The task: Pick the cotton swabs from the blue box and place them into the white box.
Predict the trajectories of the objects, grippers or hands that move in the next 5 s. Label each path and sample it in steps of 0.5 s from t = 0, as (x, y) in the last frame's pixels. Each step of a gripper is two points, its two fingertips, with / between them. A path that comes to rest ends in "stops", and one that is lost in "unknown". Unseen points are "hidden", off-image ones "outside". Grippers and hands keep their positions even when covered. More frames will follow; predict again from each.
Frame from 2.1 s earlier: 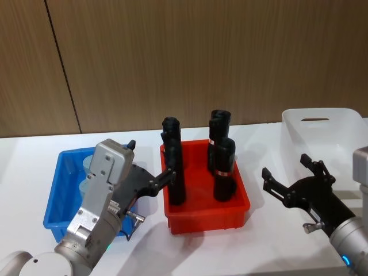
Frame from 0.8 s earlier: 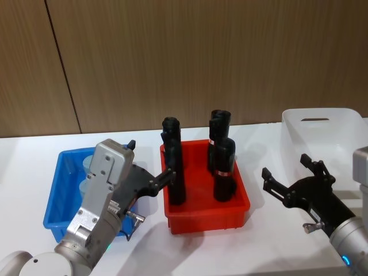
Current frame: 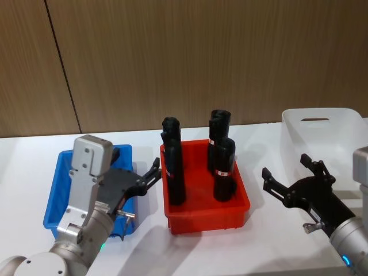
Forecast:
cotton swab jar with blue lid: hidden hidden (93, 197) (94, 197) (94, 197) (95, 196) (96, 196) (98, 190) (107, 166) (120, 145) (152, 132)
robot's left gripper: (115, 155)/(153, 165) (86, 168)/(124, 172) (67, 173)/(104, 175) (67, 174)/(101, 175) (71, 176)/(104, 178) (79, 178)/(110, 181) (88, 182)/(112, 184) (85, 177)/(106, 179) (88, 146)/(110, 152) (113, 125)/(134, 133) (146, 112)/(165, 120)

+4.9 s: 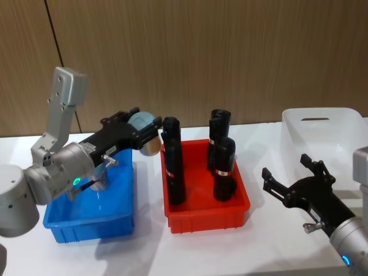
cotton swab jar with blue lid: (145, 134) (183, 125) (207, 124) (230, 123) (237, 123) stops
robot's left gripper: (139, 114)/(159, 123) (178, 104)/(196, 113) (215, 100)/(231, 109) (231, 101)/(246, 110) (236, 101)/(250, 111) stops
robot's right gripper: (264, 170)/(301, 156) (264, 170)/(301, 156) (264, 170)/(301, 156) (264, 170)/(301, 156) (260, 168)/(296, 153) (247, 165)/(281, 147) (240, 156)/(273, 138) (237, 149)/(269, 131) (233, 145)/(265, 128) (227, 141)/(258, 124) (228, 136)/(249, 124)

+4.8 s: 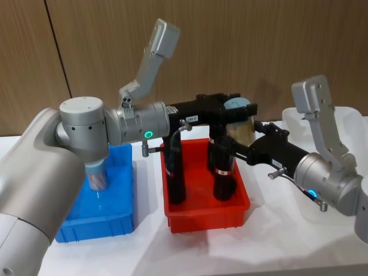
cotton swab jar with blue lid: (240, 123) (240, 120) (242, 120) (254, 122) (281, 125) (308, 128) (321, 129) (325, 171) (321, 181) (318, 181) (318, 181)
robot's right gripper: (227, 138)/(253, 124) (228, 133)/(249, 122) (228, 132)/(249, 121) (237, 139)/(258, 129) (264, 144)/(285, 137) (297, 141)/(319, 136) (309, 140)/(332, 136) (306, 142)/(339, 137) stops

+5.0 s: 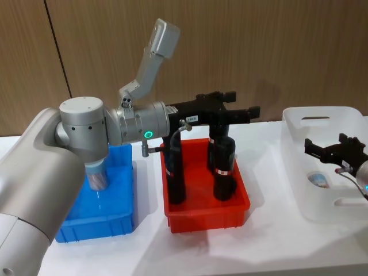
robot's left gripper: (233, 99)/(255, 114) (227, 103)/(250, 119) (204, 116)/(230, 134) (183, 128)/(212, 146) (162, 136)/(194, 155) (142, 144)/(177, 161) (133, 147)/(170, 164) stops
robot's right gripper: (306, 141)/(339, 135) (302, 143)/(335, 137) (289, 152)/(323, 143) (274, 163)/(310, 151) (264, 170)/(301, 156) (264, 170)/(301, 156) (264, 170)/(301, 156) (263, 170)/(300, 157) (252, 172)/(286, 156) (242, 164)/(272, 147) (232, 154)/(258, 138)

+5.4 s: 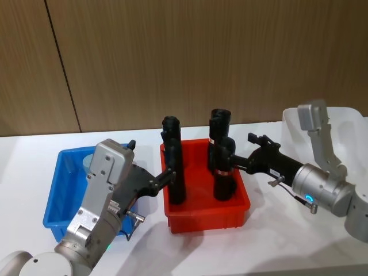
black roll with red label: (224, 170) (224, 170) (223, 168) (224, 168) (225, 168) (225, 168) (225, 168) (225, 168) (224, 149) (246, 128) (274, 105)
robot's right gripper: (223, 151)/(248, 135) (213, 150)/(236, 135) (208, 149)/(230, 133) (210, 144)/(232, 129) (213, 143)/(235, 128) (211, 147)/(233, 132) (210, 149)/(230, 135) (214, 145)/(224, 137) (215, 127)/(224, 121) (233, 95)/(242, 89) (265, 75)/(276, 70)

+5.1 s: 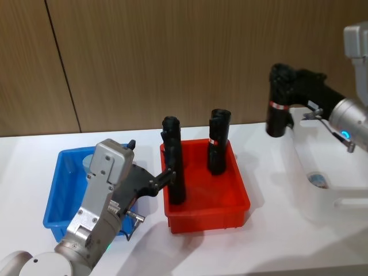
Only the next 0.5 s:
black roll with red label: (279, 101) (320, 108)
robot's right gripper: (274, 73)/(285, 68) (314, 70)/(327, 66)

